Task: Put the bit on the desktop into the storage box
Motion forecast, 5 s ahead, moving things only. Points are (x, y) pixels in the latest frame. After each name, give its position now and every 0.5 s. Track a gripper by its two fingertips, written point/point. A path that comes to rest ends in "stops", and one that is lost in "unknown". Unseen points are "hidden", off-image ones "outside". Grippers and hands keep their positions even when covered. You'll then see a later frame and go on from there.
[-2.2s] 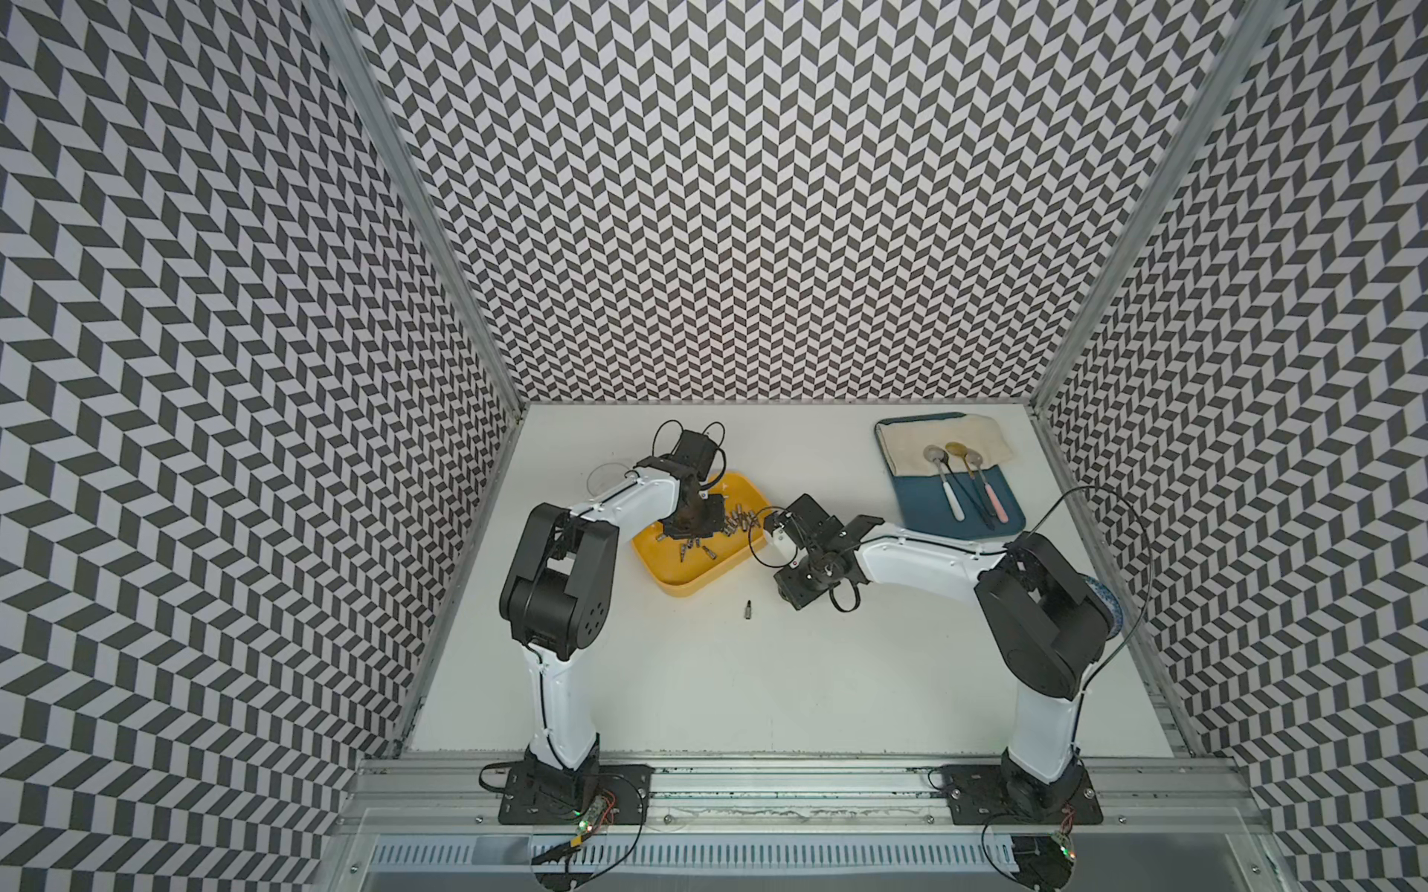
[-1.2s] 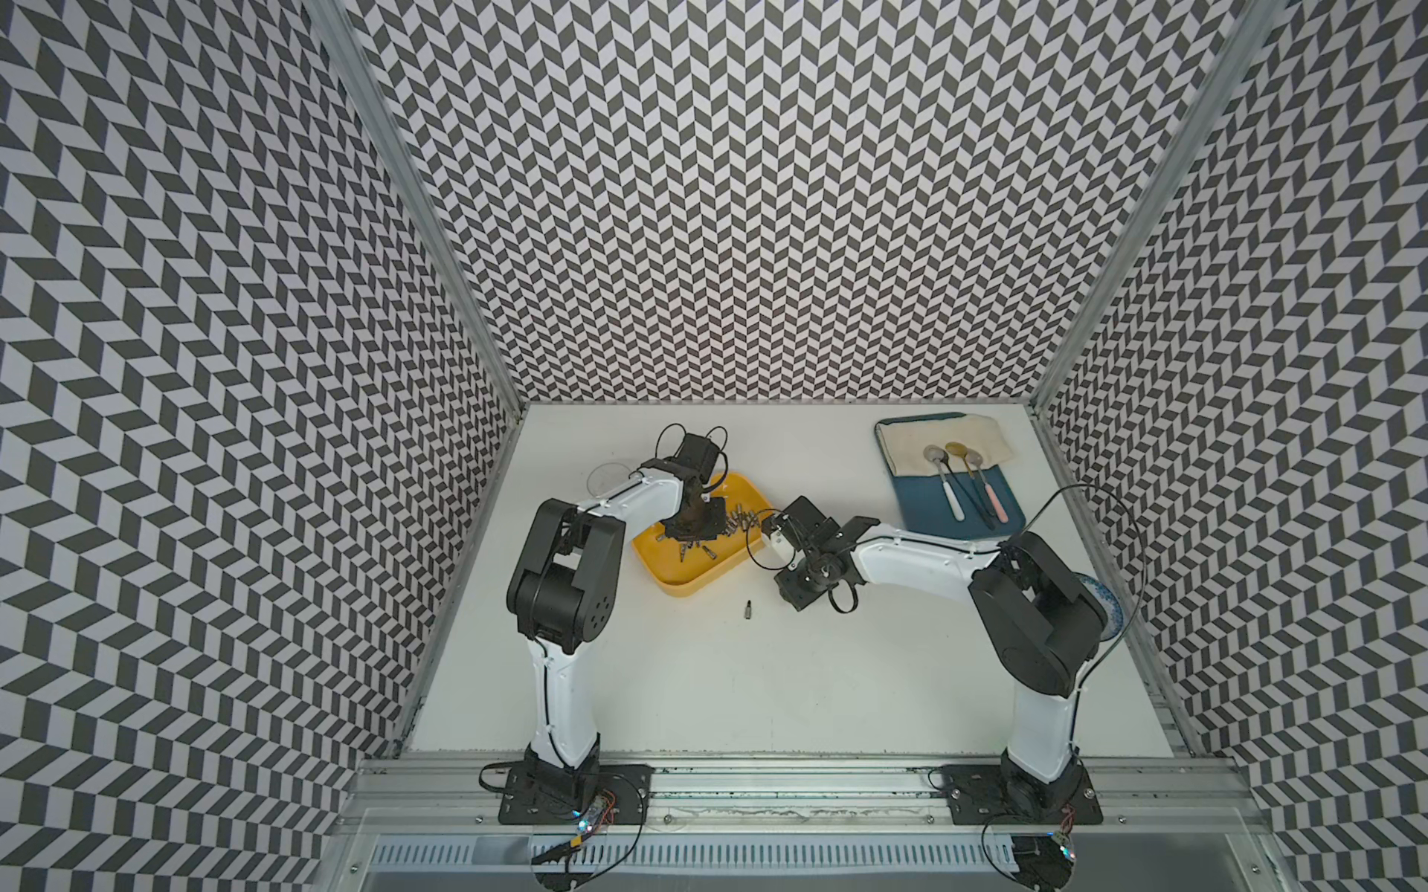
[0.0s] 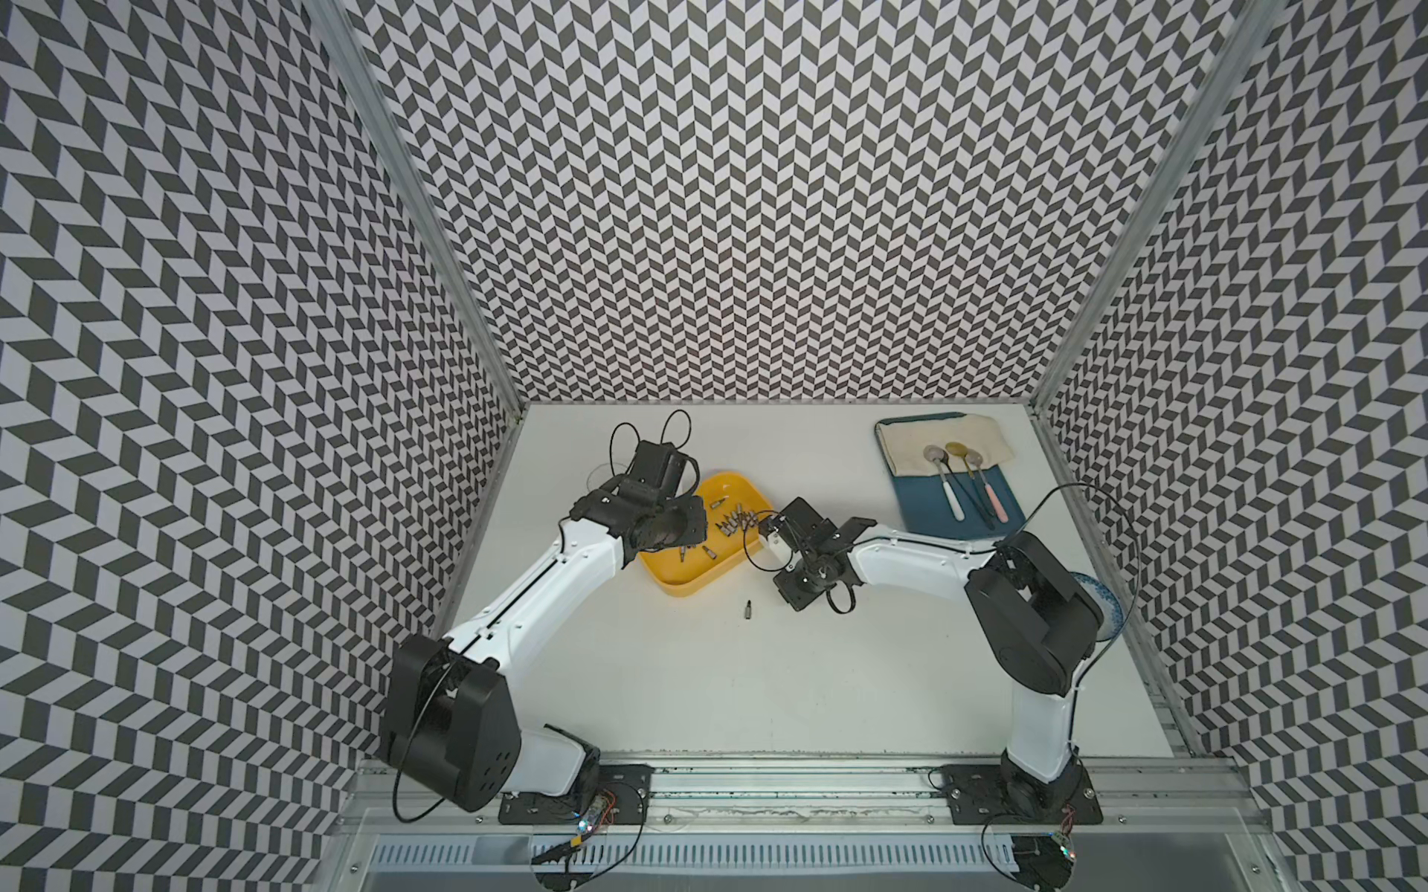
robot's left gripper: (687, 525)/(703, 523) (683, 594)/(701, 592) (685, 614)/(703, 611) (684, 622)/(702, 619) (684, 624)/(703, 620) (686, 626)/(704, 622) (692, 628)/(710, 625) (709, 622)/(728, 622) (730, 609)/(749, 610) (742, 606)/(761, 608) (742, 611)/(760, 614)
robot's right gripper: (788, 592)/(793, 588) (760, 537)/(765, 534) (727, 513)/(732, 510) (715, 529)/(719, 525) (715, 542)/(719, 539) (713, 541)/(719, 537) (711, 537)/(723, 528) (771, 468)/(790, 461) (807, 529)/(826, 523) (817, 513)/(836, 508) (818, 513)/(837, 508)

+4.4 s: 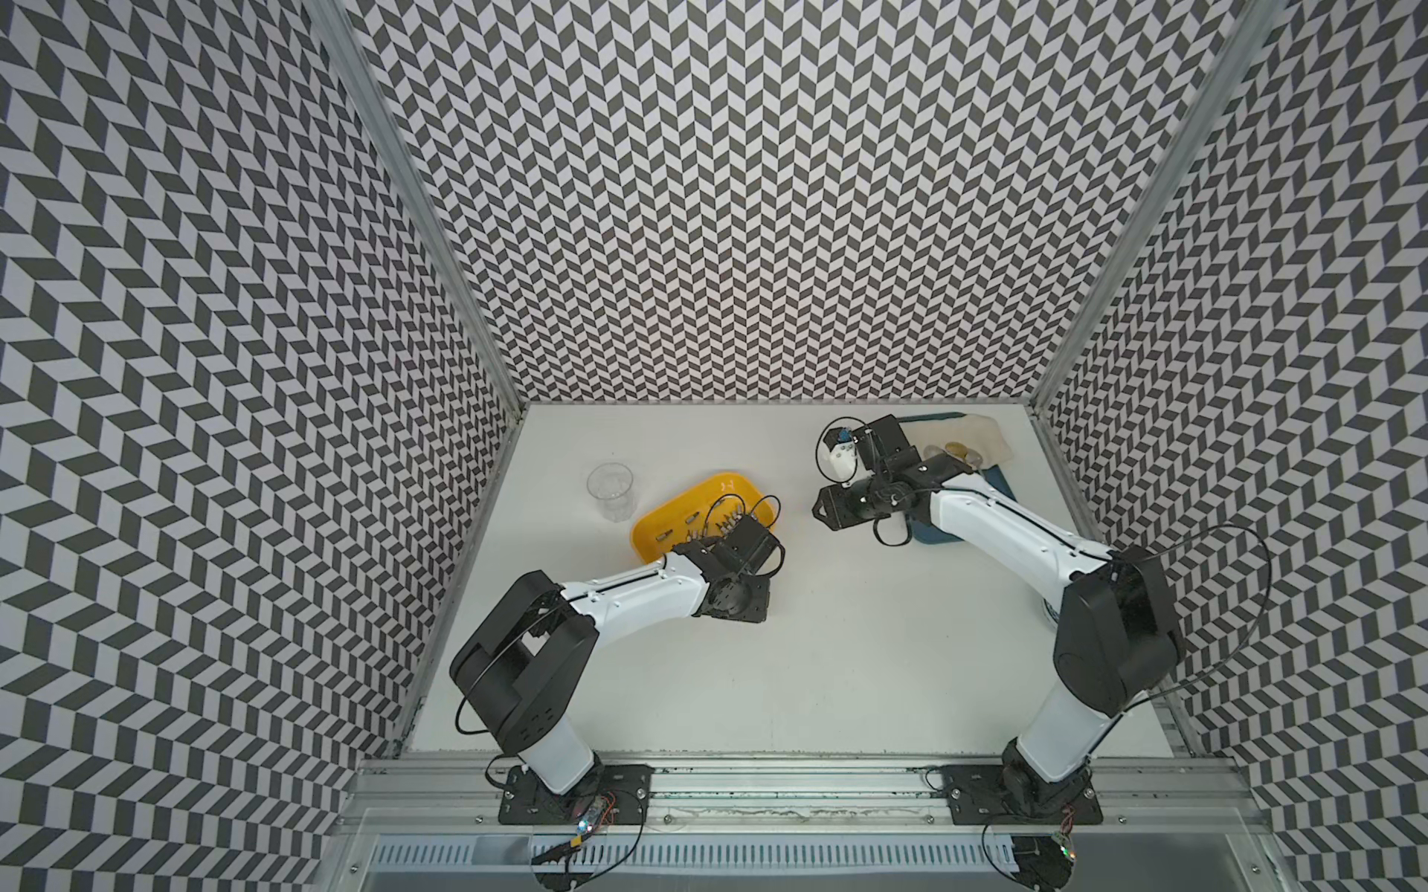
robot's left gripper: (740, 604)/(759, 606) (743, 610)/(762, 614) (743, 612)/(757, 615) (748, 615)/(751, 616) (754, 547)/(757, 548) (713, 525)/(716, 525) (709, 535)/(713, 535) (703, 531)/(724, 531) (660, 487)/(710, 481) (564, 522)/(621, 510) (547, 543)/(601, 527)
robot's right gripper: (815, 512)/(835, 507) (818, 513)/(837, 508) (818, 511)/(837, 506) (820, 514)/(839, 509) (822, 513)/(842, 508) (824, 516)/(843, 511) (827, 521)/(846, 517) (833, 534)/(853, 529) (858, 510)/(907, 507) (908, 512)/(963, 519) (946, 532)/(1008, 542)

